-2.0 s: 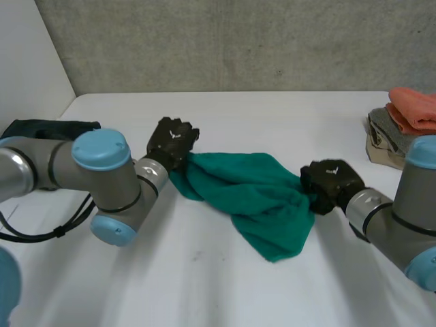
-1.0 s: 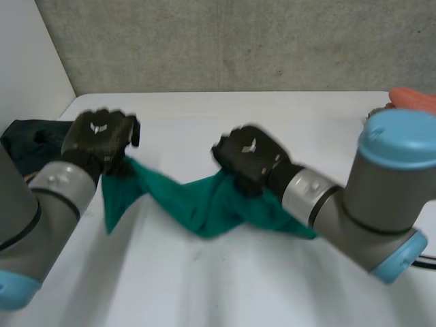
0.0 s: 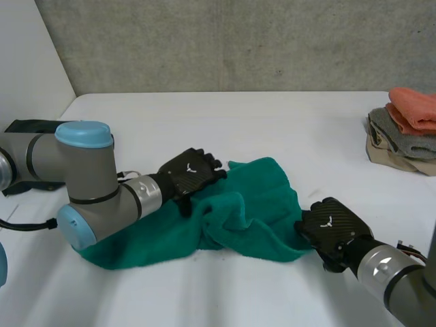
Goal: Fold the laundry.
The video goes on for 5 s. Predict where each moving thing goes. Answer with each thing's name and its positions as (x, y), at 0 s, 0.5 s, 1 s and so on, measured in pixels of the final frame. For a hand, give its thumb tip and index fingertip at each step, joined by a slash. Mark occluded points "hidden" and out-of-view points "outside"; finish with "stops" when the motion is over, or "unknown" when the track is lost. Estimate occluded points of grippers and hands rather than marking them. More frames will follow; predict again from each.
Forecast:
green towel: (208, 218) (212, 216) (214, 215) (219, 213) (226, 160) (237, 78) (230, 172) (232, 178) (240, 211) (236, 190) (237, 189)
left robot hand: (187, 215)/(224, 175) (161, 211)/(187, 178) (160, 213)/(178, 193) (151, 196)/(165, 180) (130, 140)/(138, 120) (113, 95)/(116, 68) (118, 207)/(126, 178) (115, 214)/(126, 184) (96, 251)/(111, 227) (115, 184)/(122, 163) (126, 170)/(136, 120)
right robot hand: (320, 258)/(300, 233) (350, 215)/(332, 191) (360, 201)/(343, 176) (373, 193)/(356, 172) (374, 144)/(361, 124) (371, 76)/(365, 55) (349, 213)/(332, 189) (358, 219)/(339, 195) (405, 249)/(379, 226) (361, 171)/(347, 152) (359, 176)/(341, 130)

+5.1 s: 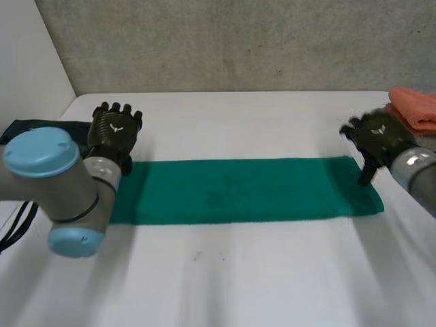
green towel: (237, 191) (236, 190) (295, 200) (245, 191) (240, 203) (244, 204) (220, 206) (219, 206) (219, 206) (221, 197) (223, 188)
left robot hand: (127, 172)/(139, 114) (134, 189)/(144, 129) (128, 182)/(139, 119) (125, 178)/(136, 112) (167, 176)/(183, 110) (166, 189)/(182, 125) (146, 169)/(156, 100) (173, 175)/(194, 108) (200, 181)/(232, 115) (205, 183)/(240, 117) (209, 186)/(247, 119)
right robot hand: (362, 183)/(343, 129) (360, 206)/(352, 185) outside (217, 198)/(191, 178) (271, 219)/(240, 163) (300, 191)/(282, 165) (217, 205)/(193, 144) (235, 218)/(211, 159) (254, 232)/(228, 174) (248, 216)/(228, 171) (242, 200)/(227, 168)

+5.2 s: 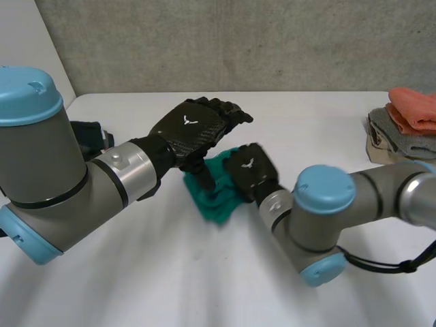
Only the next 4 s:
green towel: (223, 184) (352, 98) (429, 64) (429, 100) stops
black shorts: (52, 154) (52, 154) (52, 154) (52, 154) (53, 152) (60, 144) (67, 136) (164, 160) (285, 191)
left robot hand: (211, 187)/(250, 120) (207, 181)/(247, 111) (205, 181)/(246, 108) (208, 184)/(249, 110) (198, 169)/(236, 96) (141, 148)/(165, 97) (83, 127)/(93, 99) (118, 141)/(132, 100) (176, 163)/(198, 101)
right robot hand: (240, 194)/(227, 167) outside outside outside outside outside (303, 227)/(273, 168) (328, 215)/(306, 153) (359, 200)/(346, 134)

